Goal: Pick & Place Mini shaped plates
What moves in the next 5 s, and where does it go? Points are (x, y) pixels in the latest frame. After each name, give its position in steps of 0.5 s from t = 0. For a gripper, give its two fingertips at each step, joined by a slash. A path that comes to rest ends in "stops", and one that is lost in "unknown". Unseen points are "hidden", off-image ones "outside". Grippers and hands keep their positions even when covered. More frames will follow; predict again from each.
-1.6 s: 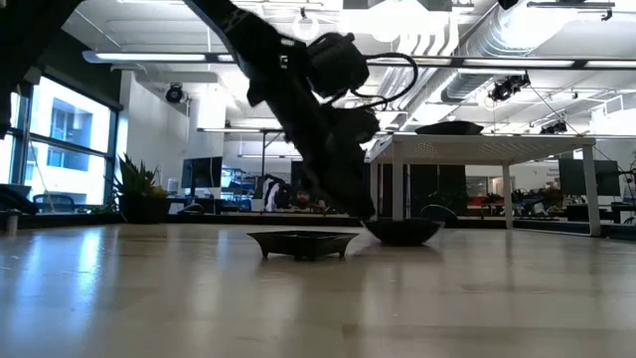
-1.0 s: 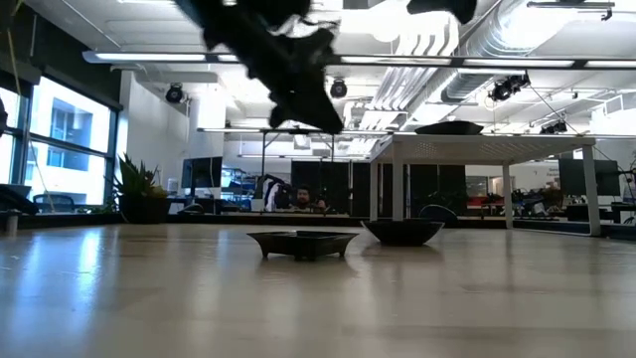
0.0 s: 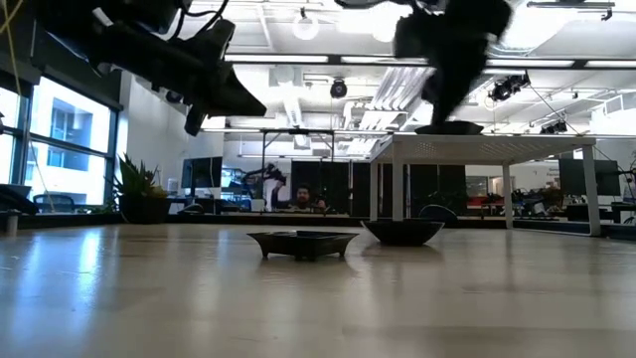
black oval bowl: (402, 232) (404, 232) (406, 232) (408, 232) (392, 155) (399, 62) (442, 87) (442, 124) (448, 128) stops
robot's left gripper: (265, 112)/(265, 111) (261, 120)/(261, 120) (259, 123)/(260, 123) (259, 123)/(259, 123) (259, 123)/(259, 123) (259, 123)/(259, 123) (259, 123)/(259, 123) (259, 123)/(259, 123) (260, 122)/(260, 122) (254, 134)/(254, 134) (254, 135)/(254, 135)
robot's right gripper: (434, 119)/(431, 127) (420, 176)/(424, 185) (417, 210)/(418, 213) (422, 227)/(422, 228) (413, 204)/(414, 204) (411, 57)/(411, 58) (470, 88)/(470, 89) (465, 117)/(467, 118) (471, 89)/(476, 96) (436, 55)/(436, 55) (381, 117)/(385, 124)

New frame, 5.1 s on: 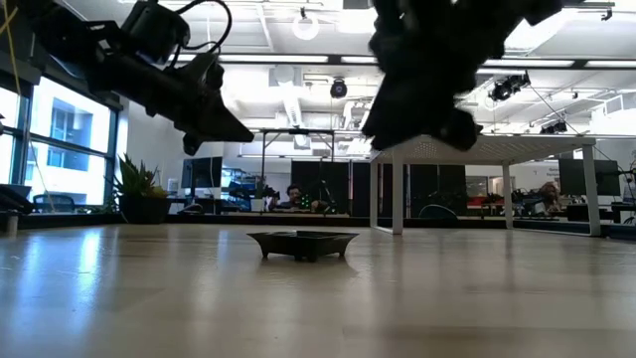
black square footed dish: (303, 244) (303, 244) (298, 244) (293, 124) (383, 59) (387, 85) (391, 111) (397, 132) stops
robot's left gripper: (252, 137)/(252, 137) (247, 147)/(247, 147) (243, 152)/(243, 152) (243, 152)/(243, 152) (243, 152)/(243, 152) (243, 152)/(243, 152) (243, 153)/(243, 153) (243, 153)/(243, 153) (243, 153)/(243, 153) (243, 153)/(243, 153) (250, 144)/(250, 144)
robot's right gripper: (368, 133)/(374, 144) (337, 220)/(346, 230) (338, 236)/(339, 236) (321, 124)/(321, 124) (389, 57)/(390, 58) (415, 111)/(415, 111) (413, 115)/(414, 115) (408, 123)/(409, 123) (406, 121)/(412, 125) (390, 57)/(391, 58) (429, 34)/(429, 34)

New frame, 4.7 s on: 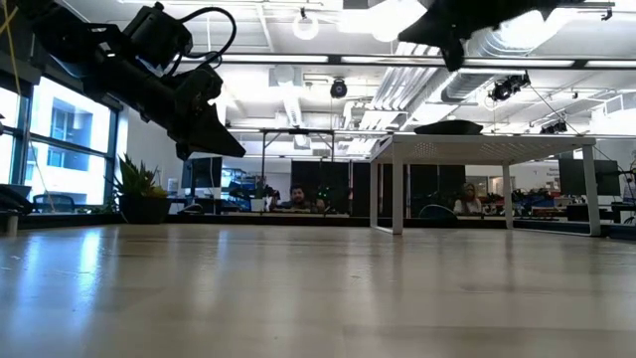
robot's left gripper: (243, 154)/(243, 154) (256, 131)/(256, 131) (258, 125)/(258, 125) (255, 132)/(256, 132) (261, 120)/(261, 120) (240, 104)/(240, 103) (188, 110)/(188, 110) (175, 108)/(175, 108) stops
robot's right gripper: (396, 39)/(396, 40) (450, 18)/(450, 18) (473, 22)/(473, 22) (478, 23)/(478, 24) (517, 17)/(517, 18) (497, 39)/(497, 40) (494, 56)/(494, 57) (485, 77)/(485, 78) (482, 105)/(482, 106) stops

